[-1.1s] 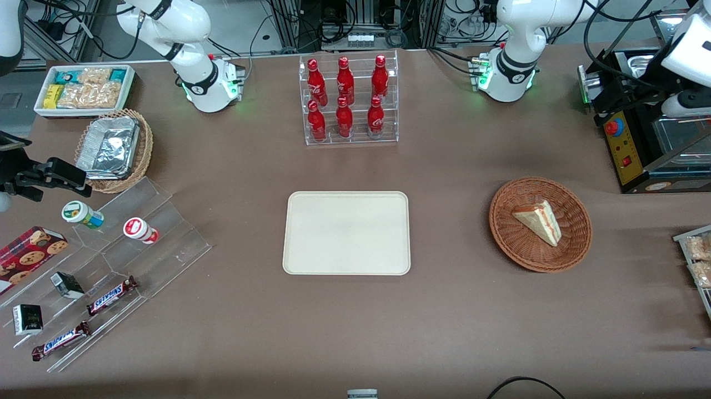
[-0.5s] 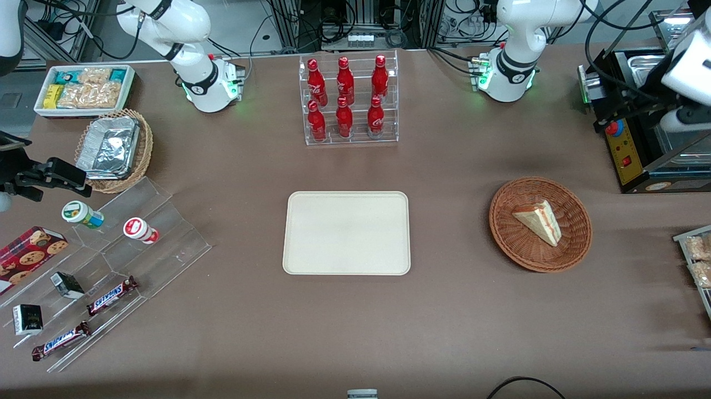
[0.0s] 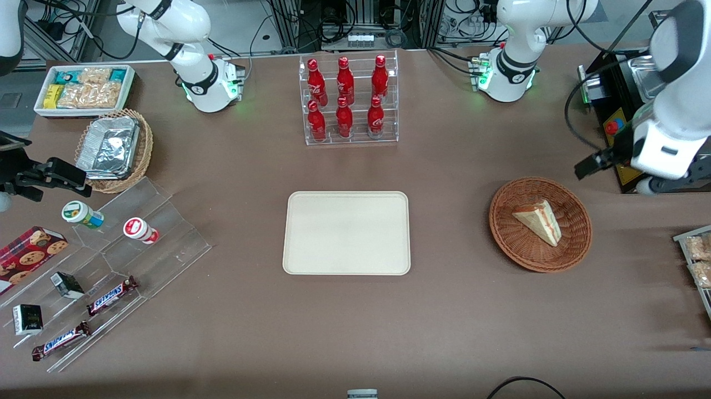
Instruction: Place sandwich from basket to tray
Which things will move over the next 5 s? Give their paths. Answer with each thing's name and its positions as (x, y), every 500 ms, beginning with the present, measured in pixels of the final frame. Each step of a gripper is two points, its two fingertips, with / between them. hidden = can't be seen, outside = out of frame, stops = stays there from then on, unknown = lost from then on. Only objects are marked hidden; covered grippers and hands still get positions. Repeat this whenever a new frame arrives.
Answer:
triangular sandwich: (539, 222) (539, 222) (539, 222) (539, 222) (539, 222) (539, 222) (490, 206) (421, 205) (389, 222) (379, 235) (379, 235)
gripper: (580, 175)/(617, 159) (558, 204)/(586, 186) (542, 220)/(561, 197) (535, 219)/(553, 198) (535, 217)/(547, 201) (539, 214)/(544, 208) (484, 185)/(489, 182) (413, 181)/(419, 180) (388, 206)/(393, 206) (377, 219)/(381, 219) (376, 221)/(386, 220)

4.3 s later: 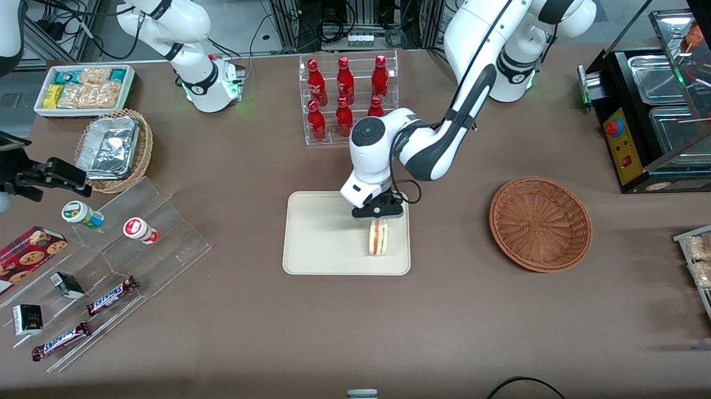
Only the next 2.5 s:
gripper: (378, 217)/(383, 216) (377, 220)/(383, 220) (378, 224)/(402, 220) (425, 202)/(462, 188) (505, 182)/(548, 169) (574, 166)/(620, 159)

